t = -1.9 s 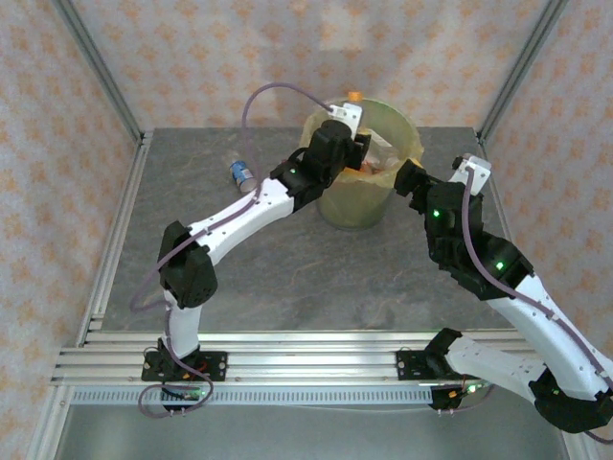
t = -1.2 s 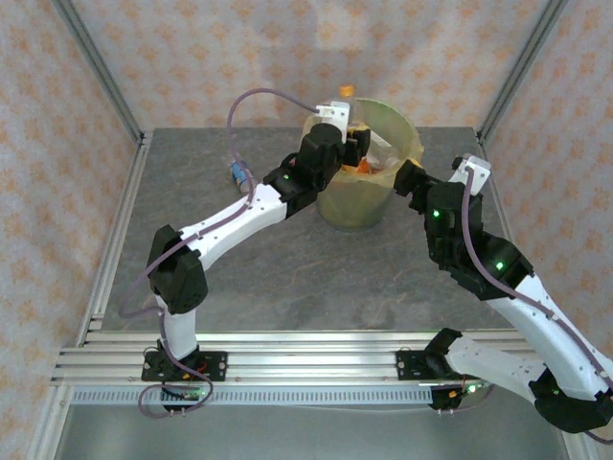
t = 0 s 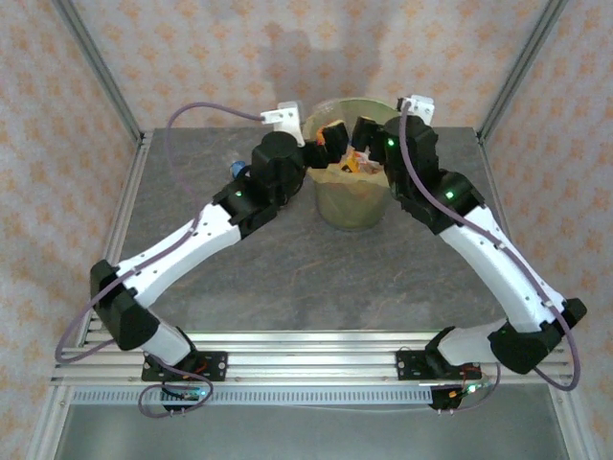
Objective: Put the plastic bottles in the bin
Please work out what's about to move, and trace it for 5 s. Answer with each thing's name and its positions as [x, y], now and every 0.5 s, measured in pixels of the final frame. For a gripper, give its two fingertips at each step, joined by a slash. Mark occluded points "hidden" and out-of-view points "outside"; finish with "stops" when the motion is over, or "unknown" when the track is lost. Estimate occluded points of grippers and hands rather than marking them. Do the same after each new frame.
Pepsi bottle with blue label: [245, 180] [245, 180] [245, 180] [245, 180] [245, 180] [244, 181] [243, 181] [245, 153] [246, 125] [272, 128] [303, 139]
robot's left gripper: [298, 127]/[338, 123] [209, 139]/[242, 117] [222, 156]/[252, 139] [225, 172]/[251, 157] [226, 179]/[250, 164] [230, 182]/[248, 169] [230, 179]/[242, 172] [209, 146]/[223, 138] [223, 114]/[240, 110] [282, 109]/[298, 115] [315, 124]/[329, 135]
robot's right gripper: [369, 121]/[413, 130] [332, 115]/[375, 118] [331, 120]/[373, 120] [335, 124]/[376, 124] [338, 123]/[379, 124] [348, 119]/[391, 121] [358, 123]/[402, 129] [362, 129]/[405, 135] [355, 137]/[396, 143] [343, 130]/[379, 133] [325, 112]/[356, 115]

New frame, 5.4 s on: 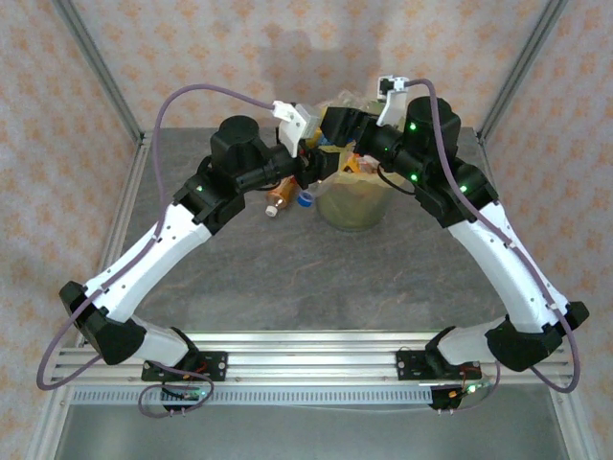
Pepsi bottle with blue label: [329, 148] [357, 115] [385, 81] [385, 100] [383, 116] [380, 129] [377, 139] [380, 140] [383, 141] stops
robot's left gripper: [331, 133]/[344, 147] [323, 125]/[350, 155] [267, 122]/[304, 148] [262, 125]/[301, 145] [265, 127]/[304, 145] [263, 127]/[303, 144] [265, 128]/[304, 145] [267, 130]/[306, 146] [267, 130]/[306, 146] [244, 132]/[285, 136] [233, 146]/[272, 142]
robot's right gripper: [324, 113]/[348, 116] [335, 108]/[351, 109] [380, 46]/[403, 47] [365, 68]/[385, 64] [369, 82]/[388, 78] [362, 99]/[382, 94] [353, 105]/[384, 97] [369, 90]/[400, 85] [384, 97]/[405, 94] [374, 106]/[393, 103] [371, 104]/[393, 101]

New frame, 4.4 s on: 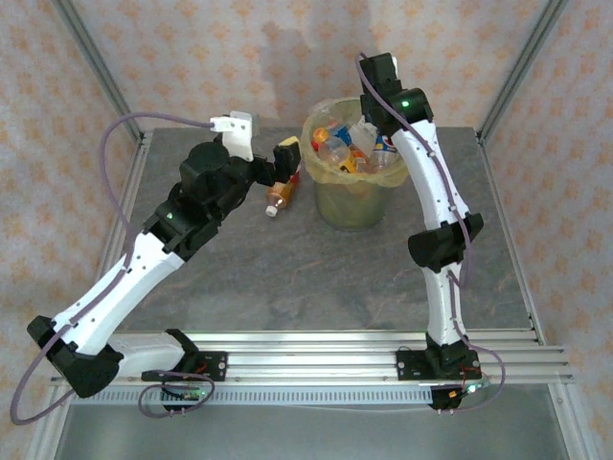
clear bottle with orange cap: [335, 152] [336, 153] [336, 153] [336, 153] [337, 154] [339, 157] [342, 160] stops
Pepsi bottle with blue label: [385, 142] [385, 141] [385, 140] [385, 140] [385, 141] [386, 144] [387, 148] [389, 151] stops
robot's left gripper: [251, 131]/[292, 138] [237, 140]/[277, 139] [232, 165]/[267, 157] [245, 168]/[278, 161] [248, 167]/[280, 160] [250, 171]/[282, 164] [257, 170]/[288, 164] [260, 169]/[291, 164] [259, 176]/[290, 172] [260, 179]/[291, 177] [266, 182]/[297, 182]
robot's right gripper: [378, 105]/[396, 102] [371, 105]/[391, 103] [379, 87]/[416, 86] [377, 90]/[416, 93] [374, 90]/[409, 94] [374, 93]/[395, 95] [379, 95]/[400, 96] [380, 107]/[401, 107] [377, 107]/[405, 107] [381, 92]/[420, 95] [394, 95]/[436, 103]

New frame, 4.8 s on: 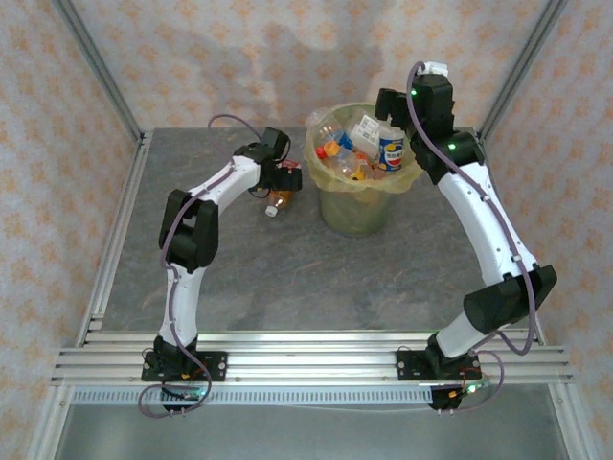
red and amber bottle with white cap: [283, 187] [280, 187] [277, 188] [260, 155] [292, 153] [310, 146] [319, 150] [348, 133] [370, 114] [371, 126] [370, 141]
robot's left gripper: [263, 184]/[293, 183] [267, 188]/[295, 187] [265, 190]/[282, 188] [247, 157]/[267, 153] [282, 149]/[301, 150] [308, 142]/[326, 149] [319, 147]/[337, 156] [312, 142]/[342, 160] [270, 132]/[307, 148] [264, 134]/[303, 146] [259, 133]/[298, 141]
robot's right gripper: [390, 95]/[431, 102] [399, 100]/[441, 109] [399, 108]/[440, 119] [376, 122]/[411, 134] [338, 125]/[363, 135] [321, 129]/[345, 138] [317, 128]/[337, 136] [332, 120]/[350, 125] [371, 87]/[399, 87] [352, 100]/[377, 94] [349, 123]/[373, 115]

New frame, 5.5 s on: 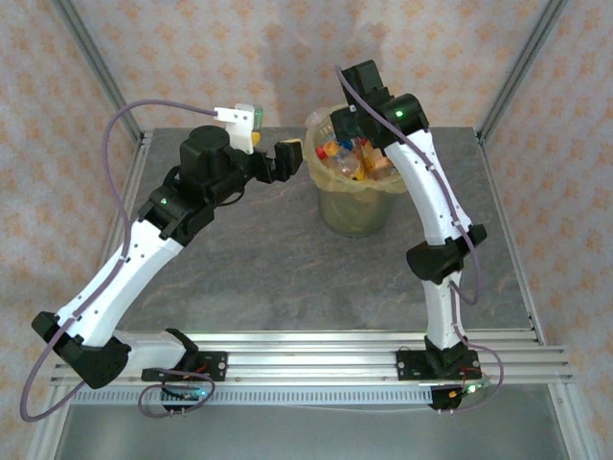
robot's left gripper: [258, 134]/[297, 141] [250, 133]/[289, 137] [204, 156]/[244, 149] [154, 217]/[193, 200] [153, 237]/[189, 221] [158, 229]/[192, 215] [174, 224]/[208, 217] [179, 218]/[213, 213] stops
robot's right gripper: [345, 123]/[380, 112] [360, 103]/[400, 96] [411, 139]/[458, 144] [448, 213]/[489, 230] [445, 236]/[482, 252] [445, 229]/[479, 246] [428, 219]/[461, 231] [422, 214]/[455, 224] [418, 207]/[450, 216] stops

